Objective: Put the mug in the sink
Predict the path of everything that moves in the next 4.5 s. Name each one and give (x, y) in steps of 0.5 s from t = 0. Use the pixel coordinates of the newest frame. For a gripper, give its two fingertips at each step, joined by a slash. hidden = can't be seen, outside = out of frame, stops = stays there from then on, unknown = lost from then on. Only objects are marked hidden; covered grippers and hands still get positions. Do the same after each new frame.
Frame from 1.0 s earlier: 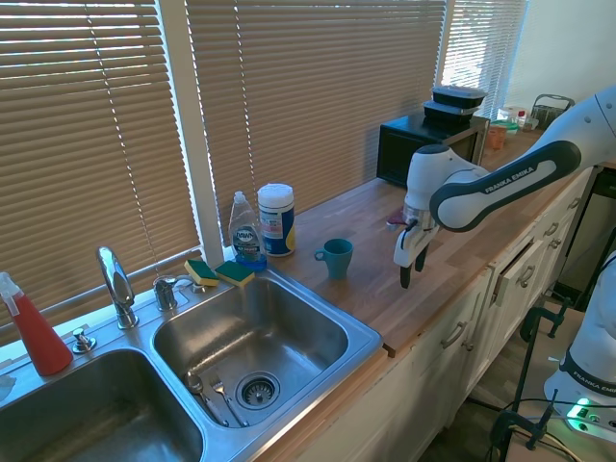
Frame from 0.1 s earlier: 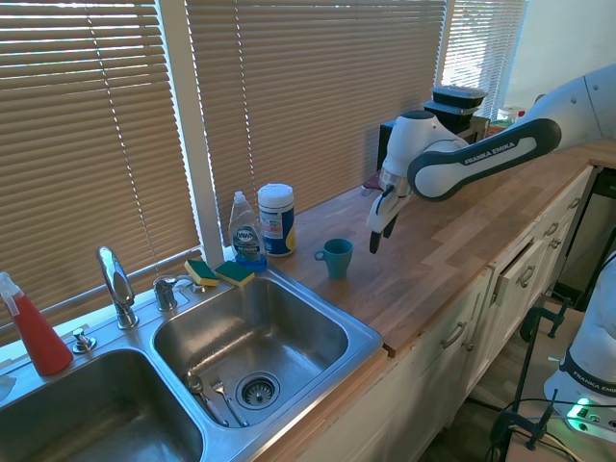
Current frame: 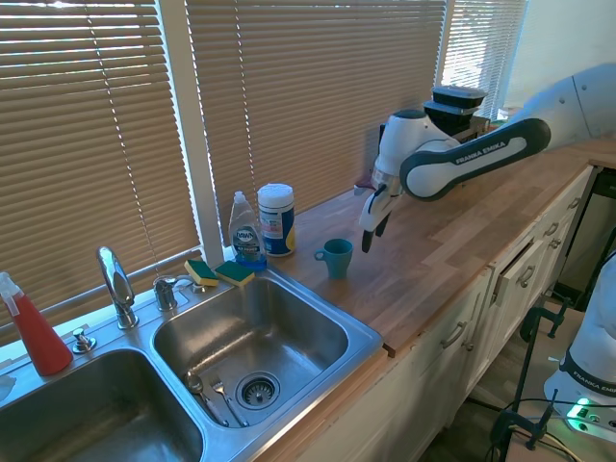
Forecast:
teal mug: (336, 258) (336, 258) (336, 258) (337, 258) (339, 259) (339, 259) (323, 268) (293, 309) (281, 340) (280, 359)
gripper: (379, 238)/(367, 253) (343, 244)/(330, 260) (340, 262)/(327, 278) (339, 267)/(327, 280) (336, 272)/(331, 278) (332, 271)/(332, 272) (316, 280)/(316, 280) (280, 324)/(280, 324) (273, 365)/(273, 365) (274, 375)/(274, 375)

